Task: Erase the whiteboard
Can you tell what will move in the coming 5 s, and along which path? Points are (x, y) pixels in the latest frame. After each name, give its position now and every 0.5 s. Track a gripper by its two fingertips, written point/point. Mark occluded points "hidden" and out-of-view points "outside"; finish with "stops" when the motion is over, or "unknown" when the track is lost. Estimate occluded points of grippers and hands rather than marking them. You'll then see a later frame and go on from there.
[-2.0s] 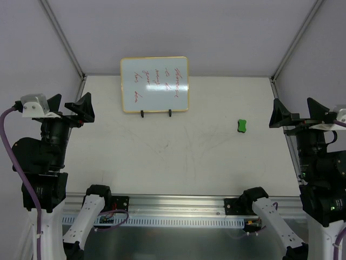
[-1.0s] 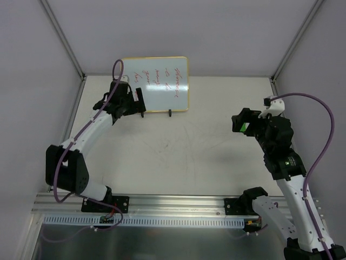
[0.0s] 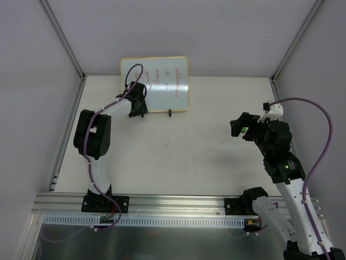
yellow-framed whiteboard: (155, 84) (155, 84) (154, 91) (159, 107) (165, 115) stops
robot's left gripper: (136, 114)/(144, 113) (141, 113)/(143, 112) (145, 118)/(146, 118) (155, 140)/(156, 139) (164, 153)/(167, 151) (162, 132)/(182, 128) (130, 98)/(150, 94) (113, 111)/(133, 108) (112, 114)/(132, 113) (111, 117)/(131, 115) (111, 118)/(131, 116)
robot's right gripper: (232, 121)/(252, 123) (232, 122)/(252, 124) (232, 126)/(252, 127) (229, 132)/(248, 133) (227, 137)/(245, 137) (227, 136)/(245, 138) (232, 123)/(250, 130) (237, 124)/(248, 129) (240, 125)/(249, 127) (239, 125)/(247, 126) (239, 125)/(245, 126)

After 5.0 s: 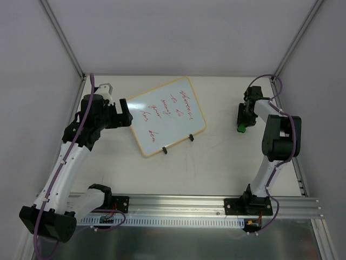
green eraser: (242, 126) (234, 120) (210, 111) (181, 115) (164, 112) (149, 112) (144, 113) (155, 129) (149, 124) (154, 136) (153, 145)
robot's left gripper: (111, 118)/(131, 116) (111, 117)/(129, 114) (112, 112)/(126, 108) (118, 104)/(125, 104) (127, 107)/(129, 107) (129, 108)/(130, 108) stops
robot's right gripper: (239, 125)/(245, 126) (236, 122)/(240, 123) (206, 110)/(211, 109) (180, 116)/(185, 114) (163, 113)/(167, 110) (148, 114)/(152, 111) (142, 111)/(147, 108) (156, 131)/(160, 128) (138, 111)/(143, 109) (151, 132)/(156, 129) (153, 145)/(158, 142)

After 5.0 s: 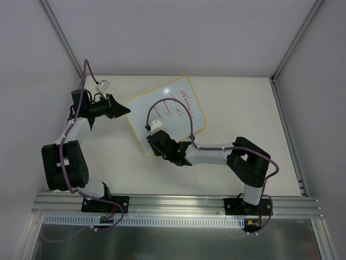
green eraser: (154, 145) (150, 123) (160, 131) (152, 113) (165, 117) (156, 106) (167, 106) (172, 113) (166, 109) (172, 117) (175, 98)
robot's right gripper: (153, 145)/(158, 142) (148, 118)/(153, 116) (162, 134)/(167, 132) (149, 104)/(154, 102) (167, 121)/(172, 119) (158, 109)/(163, 107) (163, 101)/(167, 100) (173, 116)/(178, 115) (161, 102)/(166, 102) (173, 120)/(177, 120) (174, 99)/(179, 98)

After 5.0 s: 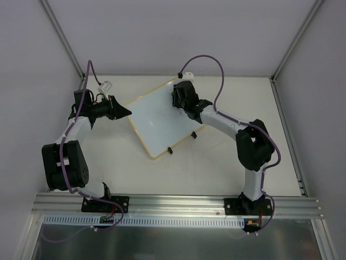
green eraser: (175, 97) (183, 109) (184, 107) (171, 90) (179, 93) (195, 115) (185, 95) (172, 88) (188, 95) (187, 100) (151, 129)
robot's right gripper: (174, 98)/(179, 98) (180, 106)/(185, 106) (185, 112)/(189, 112) (163, 89)/(168, 89) (179, 92)/(184, 92) (194, 117)/(199, 118) (184, 97)/(189, 97) (171, 89)/(176, 89) (187, 96)/(191, 97) (187, 101)/(192, 101) (150, 130)/(154, 128)

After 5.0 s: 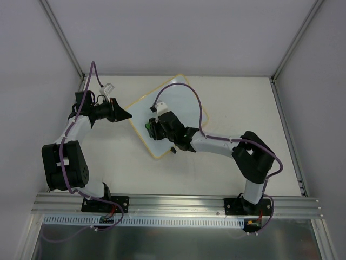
green eraser: (151, 129) (179, 124) (203, 122) (222, 123) (237, 123) (237, 126) stops
robot's left gripper: (130, 115)/(131, 115) (130, 115)/(131, 115) (131, 114)/(132, 115) (131, 115)/(132, 115) (131, 114)/(132, 114) (130, 113)/(132, 113) (124, 109)/(132, 110) (115, 102)/(129, 102) (75, 70)/(98, 68) (43, 63)/(75, 60) (39, 68)/(73, 66)
robot's right gripper: (150, 130)/(154, 128) (178, 124)/(182, 124) (201, 121)/(205, 122) (223, 122)/(228, 124) (237, 121)/(241, 123) (233, 123)/(246, 130) (239, 112)/(255, 120) (247, 101)/(267, 108) (282, 69)/(312, 75) (297, 69)/(332, 74) (293, 69)/(328, 73)

